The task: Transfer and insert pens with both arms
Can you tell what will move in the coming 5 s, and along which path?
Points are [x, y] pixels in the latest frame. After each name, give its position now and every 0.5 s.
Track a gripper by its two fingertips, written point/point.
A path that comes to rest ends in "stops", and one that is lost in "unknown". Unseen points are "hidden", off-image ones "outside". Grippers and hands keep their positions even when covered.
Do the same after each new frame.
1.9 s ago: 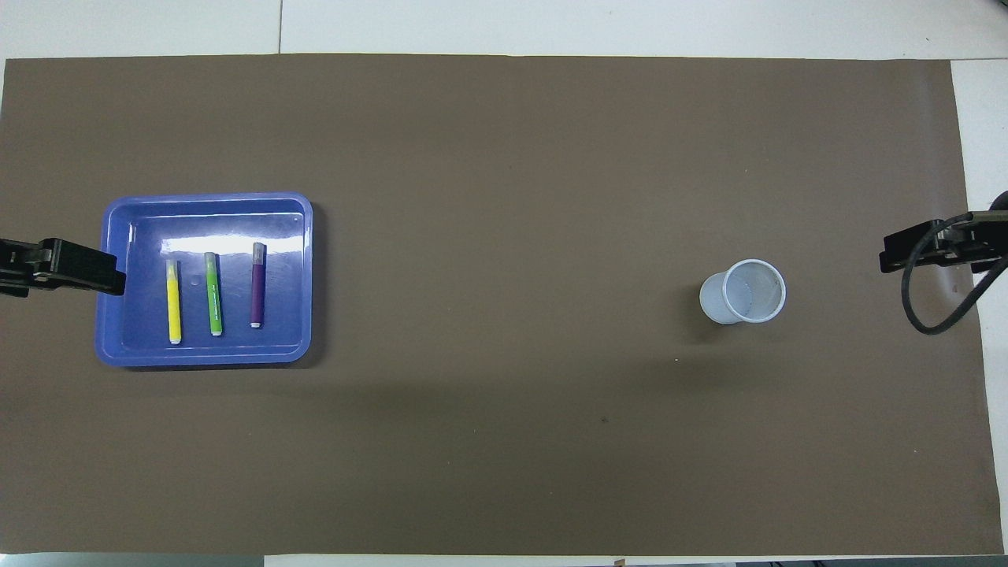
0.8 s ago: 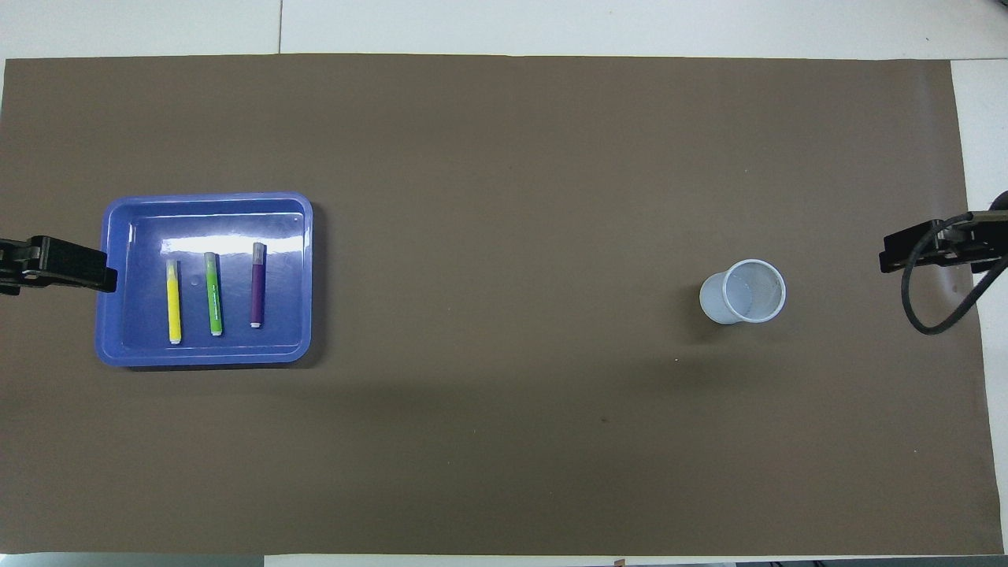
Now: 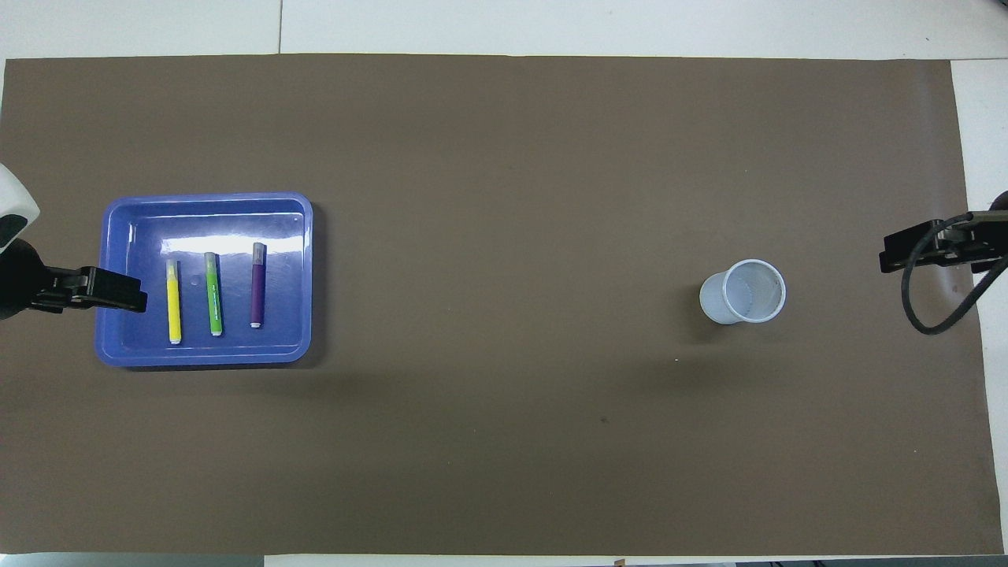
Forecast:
robot's left gripper: [136, 301]/[58, 303] [146, 320]/[82, 319] [154, 304]/[93, 304] [162, 295]/[102, 295] [158, 287]/[99, 289] [151, 280]/[91, 282] [159, 284]/[100, 284] [179, 298]/[126, 298] [185, 300]/[138, 301] [187, 296]/[150, 297] [175, 296]/[166, 296]

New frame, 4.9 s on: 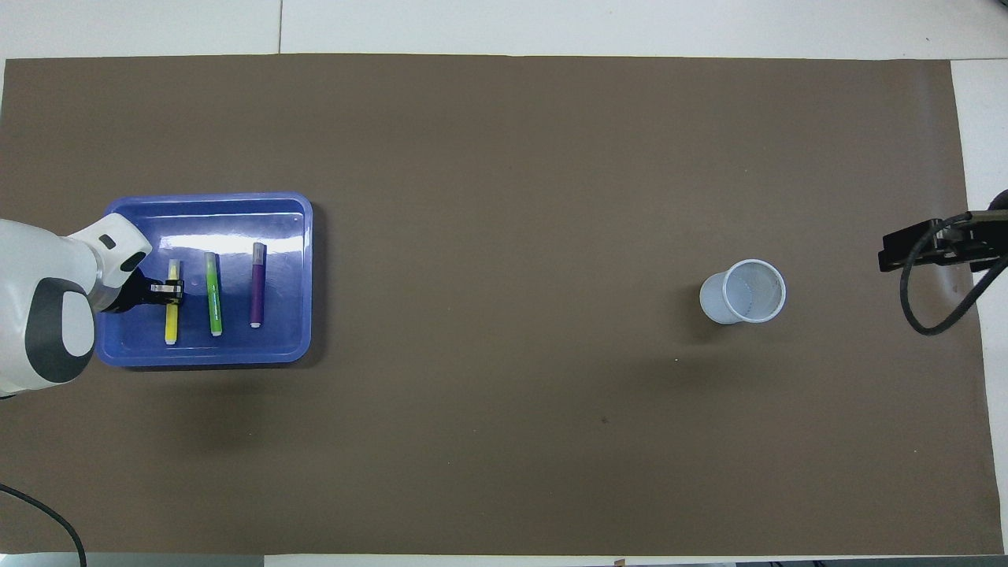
yellow pen: [172, 302] [171, 300] [153, 278] [240, 273] [384, 278] [492, 296] [554, 303] [573, 310] stops
robot's left gripper: [178, 296]/[163, 296] [174, 295]/[165, 295] [150, 272]/[139, 273] [239, 259]/[228, 265] [378, 267]/[372, 279] [506, 297]/[506, 310] [539, 292]/[542, 305] [561, 306]/[565, 319] stops
robot's right gripper: [972, 260]/[886, 260] [953, 259]/[870, 261] [879, 267]/[816, 264] [845, 278]/[791, 271] [798, 284]/[758, 268] [729, 274]/[694, 245] [653, 284]/[610, 259] [631, 287]/[598, 269] [621, 297]/[588, 280] [613, 300]/[585, 287] [600, 296]/[590, 292]

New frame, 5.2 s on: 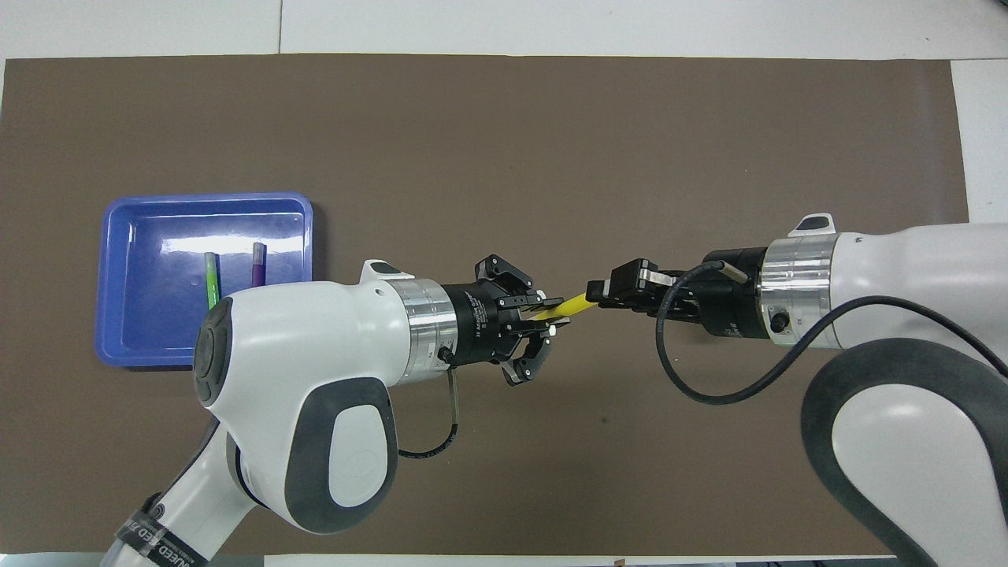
yellow pen: [570, 307] [565, 315] [656, 309] [751, 278] [809, 254] [778, 258] [763, 269] [754, 281] stops
robot's left gripper: [557, 302]/[561, 315] [543, 274]/[564, 338] [514, 249]/[538, 324] [456, 240]/[466, 315] [359, 243]/[346, 315] [278, 266]/[238, 323] [198, 273]/[139, 296] [216, 273]/[158, 276] [228, 277]/[182, 278] [230, 286]/[189, 287] [222, 291]/[196, 293]
robot's right gripper: [599, 297]/[590, 292] [600, 301]/[590, 297] [704, 286]/[691, 285] [862, 244]/[848, 248] [836, 228]/[823, 232] [809, 234]/[796, 238] [770, 256]/[758, 260] [798, 245]/[743, 261] [749, 231]/[696, 233] [684, 243]/[635, 226] [658, 251]/[611, 228]

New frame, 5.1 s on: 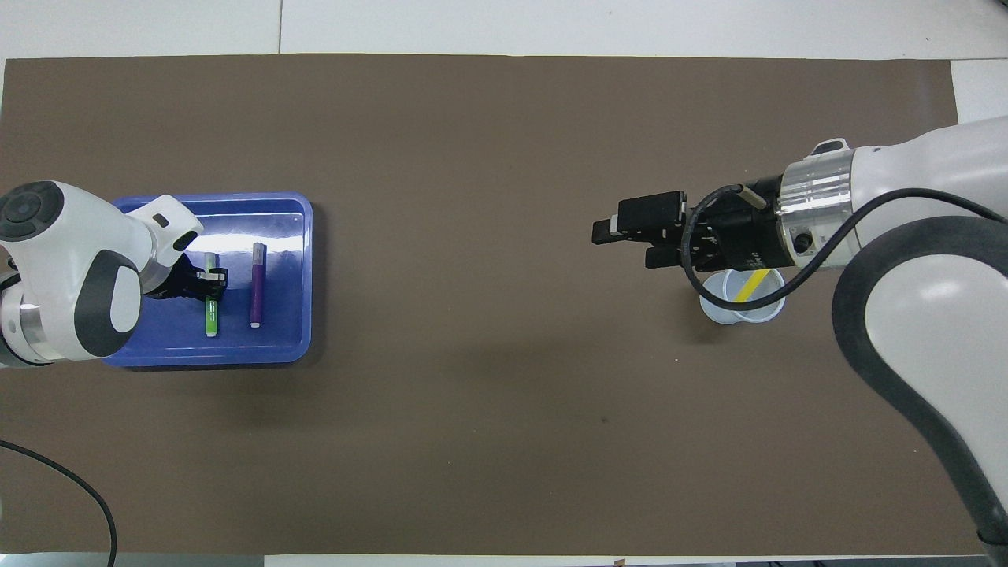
green pen: [211, 294] [205, 294] [215, 271] [322, 259] [443, 260] [482, 277] [512, 278] [508, 274] [511, 277] [545, 290] [622, 291]
robot's left gripper: [217, 292]/[202, 293] [209, 293]/[199, 294] [216, 264]/[206, 269] [325, 248]/[318, 258] [436, 251]/[433, 264] [473, 270]/[474, 284] [500, 271]/[502, 285] [498, 265]/[500, 278] [496, 265]/[499, 279] [483, 238]/[498, 304] [475, 228]/[493, 305]
robot's right gripper: [645, 257]/[596, 235] [636, 264]/[588, 236] [649, 271]/[603, 240] [626, 266]/[584, 231] [609, 255]/[565, 220] [606, 254]/[561, 219] [553, 265]/[505, 236] [536, 261]/[512, 248] [531, 263]/[520, 257] [579, 275]/[568, 272] [633, 282]/[621, 280]

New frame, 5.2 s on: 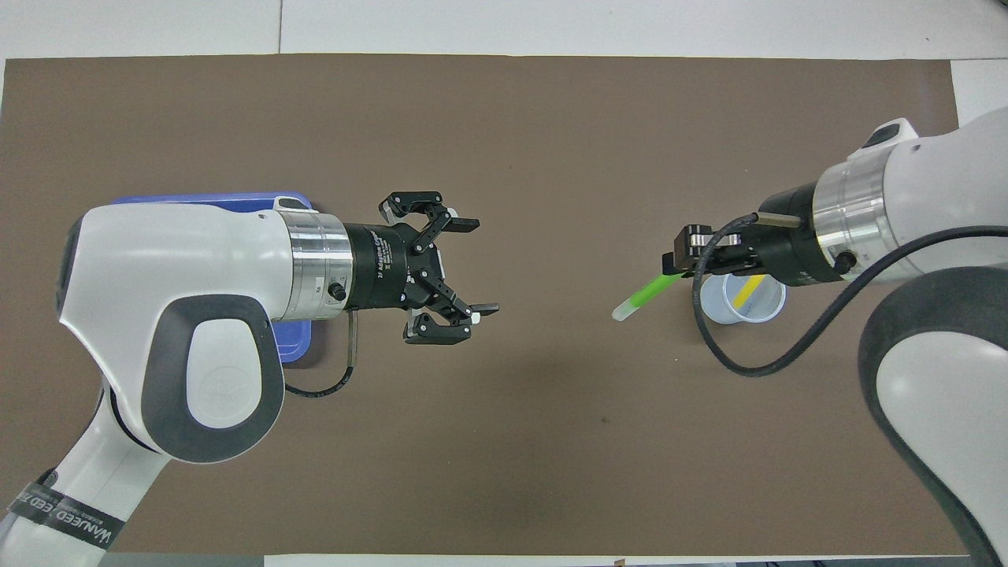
green pen: [649, 291] [748, 276] [776, 272] [762, 280] [749, 287] stops
robot's left gripper: [472, 225]/[490, 302] [469, 220]/[483, 299] [439, 223]/[439, 301] [364, 230]/[337, 296] [338, 246]/[294, 294] [303, 259]/[247, 287] [257, 269]/[198, 276] [267, 262]/[213, 265] [273, 262]/[226, 264] [270, 262]/[234, 264] [259, 263]/[249, 264]
robot's right gripper: [679, 267]/[666, 265] [777, 248]/[764, 253] [793, 248]/[781, 254] [776, 260]/[765, 265] [789, 257]/[754, 273] [731, 253]/[700, 259] [693, 262]/[659, 255] [665, 255]/[633, 240] [642, 254]/[609, 234] [619, 253]/[587, 228] [603, 260]/[570, 234]

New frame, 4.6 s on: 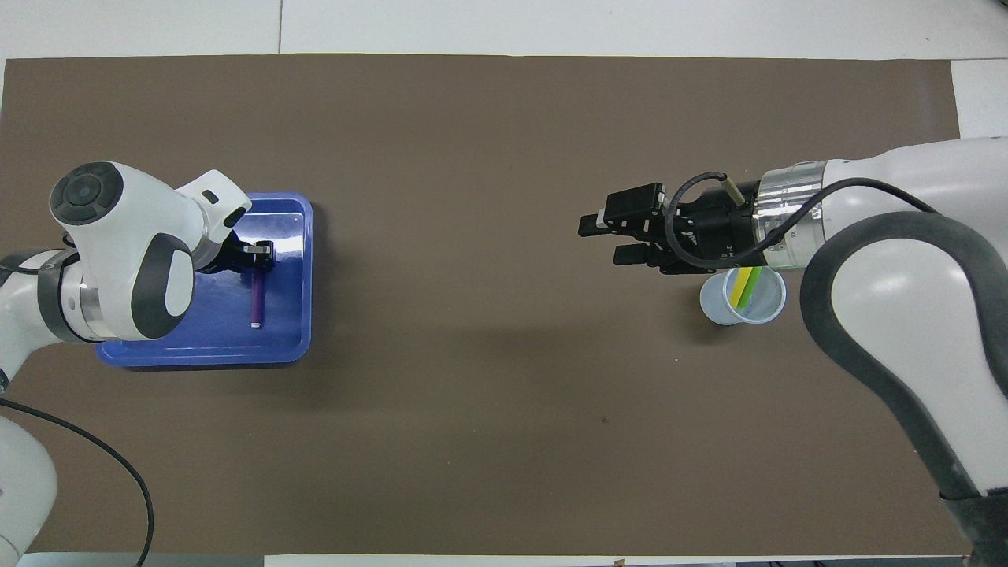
purple pen: [257, 285] [250, 283] [233, 278] [296, 260] [408, 233] [453, 239] [462, 250] [468, 262] stops
robot's left gripper: [267, 263]/[239, 264] [258, 263]/[248, 264] [231, 258]/[221, 260] [283, 235]/[275, 245] [388, 221]/[386, 234] [429, 240]/[430, 253] [433, 253]/[435, 267] [445, 265]/[447, 278] stops
robot's right gripper: [614, 255]/[582, 228] [603, 260]/[570, 234] [603, 261]/[567, 232] [582, 256]/[547, 219] [542, 258]/[502, 210] [506, 275]/[462, 236] [507, 250]/[477, 222] [501, 246]/[475, 223] [491, 256]/[464, 235] [487, 258]/[469, 245] [484, 255]/[474, 248]

